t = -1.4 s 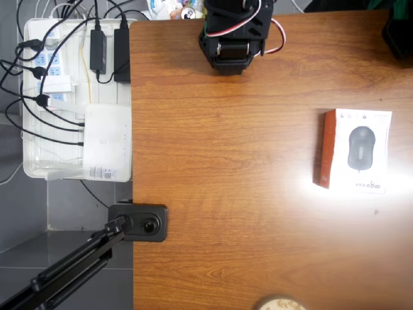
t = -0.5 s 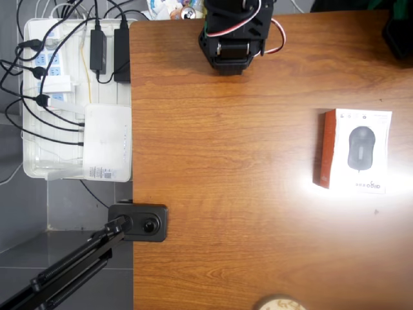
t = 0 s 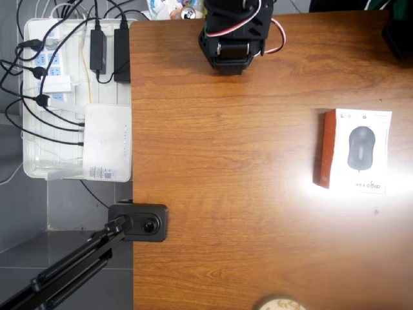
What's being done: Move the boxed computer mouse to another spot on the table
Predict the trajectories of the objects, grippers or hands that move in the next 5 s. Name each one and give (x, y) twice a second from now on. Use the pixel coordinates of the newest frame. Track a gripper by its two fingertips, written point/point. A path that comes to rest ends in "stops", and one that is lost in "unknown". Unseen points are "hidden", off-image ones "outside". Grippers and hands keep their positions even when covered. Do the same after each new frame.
boxed computer mouse: (356, 150) (356, 150) (356, 150) (356, 150) (356, 150) (356, 150) (356, 150) (356, 150) (356, 150) (354, 150) (348, 164)
black robot gripper: outside outside outside outside outside (363, 212)/(410, 195) (314, 169)/(391, 155) (317, 160)/(394, 156) (320, 141)/(392, 142) (308, 132)/(386, 135) (316, 153)/(379, 149)

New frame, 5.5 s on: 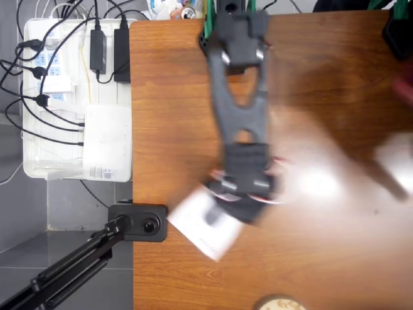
boxed computer mouse: (219, 211) (191, 173) (173, 154) (170, 155) stops
black robot gripper: (205, 183)/(248, 218) (186, 148)/(215, 185) (163, 123)/(194, 170) (160, 172)/(188, 208) (180, 256)/(185, 260) outside outside outside outside outside outside

